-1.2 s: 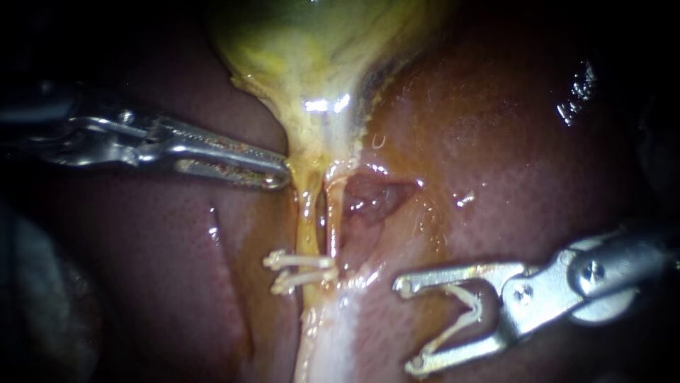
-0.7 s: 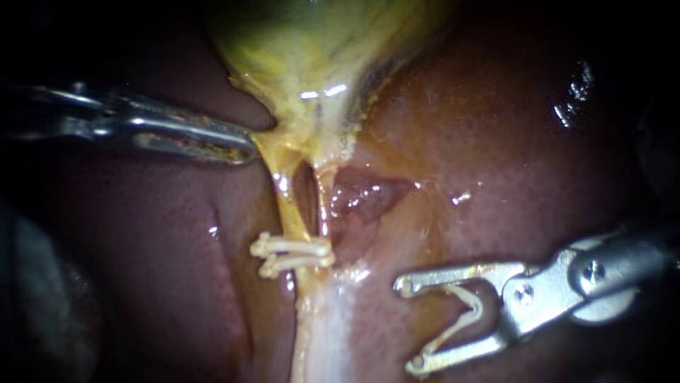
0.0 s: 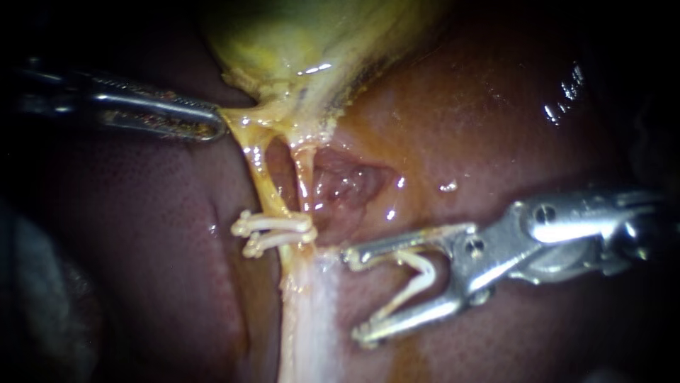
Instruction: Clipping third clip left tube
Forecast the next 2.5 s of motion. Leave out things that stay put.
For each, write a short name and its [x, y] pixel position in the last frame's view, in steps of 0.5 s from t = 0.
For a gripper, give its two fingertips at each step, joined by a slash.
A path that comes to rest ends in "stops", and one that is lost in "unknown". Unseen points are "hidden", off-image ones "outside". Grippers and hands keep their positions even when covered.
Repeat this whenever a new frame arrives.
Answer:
white surgical clip: [397, 285] [337, 214] [317, 197] [288, 193] [264, 173] [262, 157]
yellowish cystic duct: [269, 194] [272, 197] [273, 199] [274, 200] [277, 198] [283, 191]
left gripper: [225, 113]/[222, 131] [231, 118]/[227, 136] [233, 121]/[229, 139] stops
right gripper: [344, 257]/[355, 336] [291, 191]/[287, 259] [282, 176]/[258, 239] [254, 173]/[235, 232] [222, 154]/[213, 210] [214, 139]/[204, 193]

